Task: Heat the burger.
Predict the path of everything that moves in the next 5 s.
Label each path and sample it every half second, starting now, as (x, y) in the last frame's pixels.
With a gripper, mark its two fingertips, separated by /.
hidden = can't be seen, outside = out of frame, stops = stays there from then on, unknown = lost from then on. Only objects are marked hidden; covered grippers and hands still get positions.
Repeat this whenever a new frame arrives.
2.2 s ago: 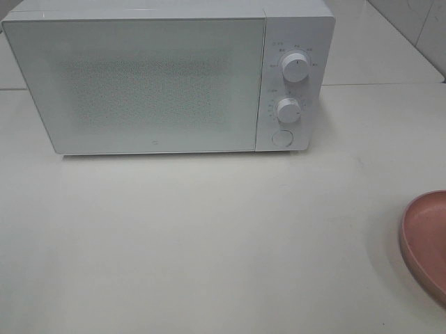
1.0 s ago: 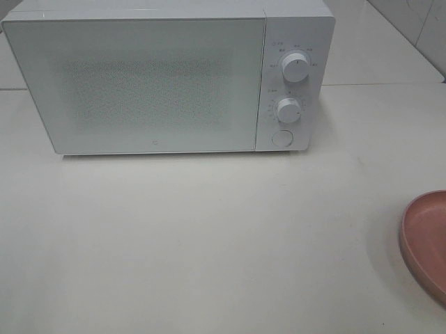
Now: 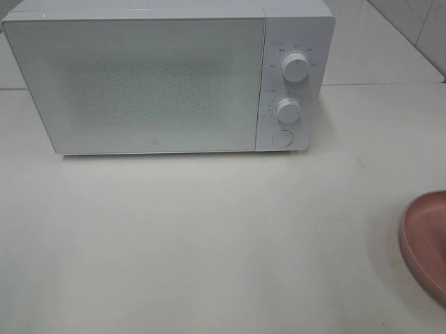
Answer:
black robot gripper: outside outside outside (387, 93)/(433, 92) (348, 107)/(410, 102) (335, 114)/(398, 111) (328, 135)/(389, 133) (328, 144)/(384, 150) (337, 147)/(368, 167) (328, 155)/(337, 171) (313, 157)/(317, 169)

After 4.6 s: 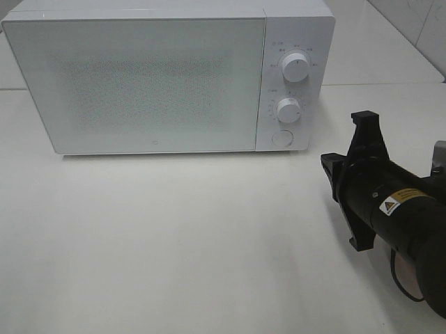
white microwave door: (143, 86) (143, 86) (143, 86) (143, 86) (143, 86) (143, 86) (143, 86) (143, 86) (143, 86) (128, 112) (91, 151)
black robot gripper: (325, 157)/(330, 171) (310, 157)/(313, 169) (293, 152)/(296, 162) (280, 147)/(282, 155) (280, 143)/(282, 151) (280, 140)/(282, 147) (280, 137)/(282, 144) stops

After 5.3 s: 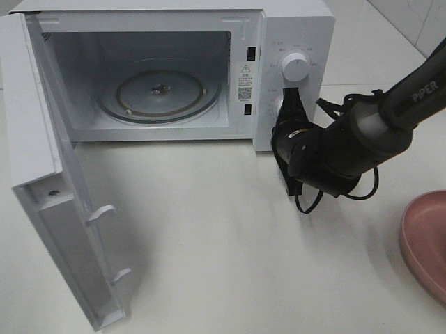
white microwave door: (57, 170) (40, 175) stops
black robot gripper: (281, 134)/(282, 141) (286, 130)/(288, 138) (304, 147)/(302, 153) (300, 157)/(292, 162) (314, 216)/(283, 213) (395, 216)/(353, 225) (439, 209)/(396, 218) (445, 216)/(395, 225) (444, 226)/(385, 236) (436, 242)/(372, 251) (432, 254)/(374, 261)

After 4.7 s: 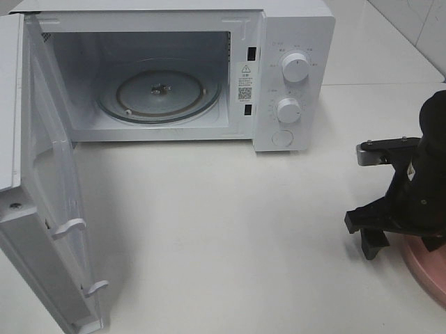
pink plate: (432, 245) (432, 245) (433, 246) (436, 244) (439, 238) (443, 226) hidden hidden hidden (425, 204) (389, 188)
black robot gripper: (431, 250)/(369, 259) (432, 257)/(376, 262) (421, 256)/(393, 261) (417, 254)/(406, 260) (424, 250)/(414, 257) (434, 242)/(425, 250) (441, 238)/(433, 246) (438, 241)/(431, 250) (430, 247)/(425, 257) (421, 251)/(417, 262) (397, 234)/(394, 245)

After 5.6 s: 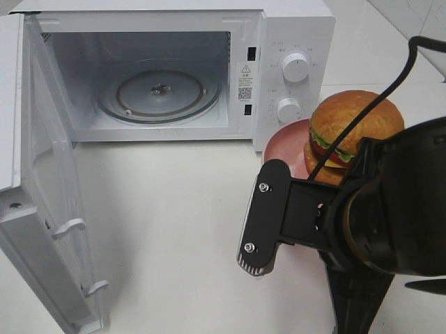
pink plate: (345, 169) (313, 165) (282, 164) (246, 170) (245, 168) (238, 177) (233, 184) (217, 166) (203, 160) (181, 144) (169, 130)
burger: (354, 140) (314, 136) (276, 132) (234, 134) (229, 131) (220, 143) (218, 153) (205, 131) (192, 127) (173, 114) (162, 101)
black robot gripper: (369, 212)/(367, 223) (346, 208)/(344, 219) (320, 203)/(319, 214) (291, 207)/(291, 218) (290, 199)/(291, 210) (286, 204)/(287, 215) (286, 207)/(287, 218) (268, 187)/(269, 198) (248, 180)/(249, 190) (217, 165)/(218, 174) (198, 150)/(199, 159)

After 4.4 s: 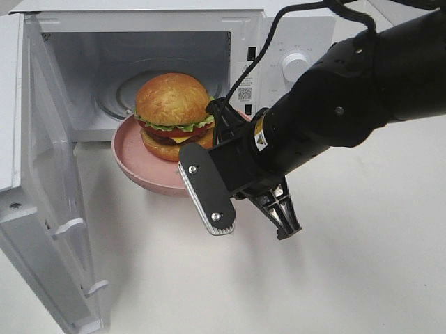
pink plate: (184, 148) (171, 132) (160, 120) (150, 107) (144, 100) (144, 91) (150, 83) stops
burger: (175, 117) (164, 104) (154, 91) (144, 79) (137, 73) (137, 67) (144, 62) (145, 60) (148, 62) stops
black robot gripper: (221, 168)/(222, 177) (201, 152)/(202, 162) (187, 139)/(187, 149) (172, 125)/(173, 135) (163, 118)/(164, 128) (160, 110)/(161, 119) (164, 102)/(164, 111) (163, 101)/(164, 110) (162, 99)/(163, 110) (161, 91)/(163, 119) (161, 87)/(164, 127)

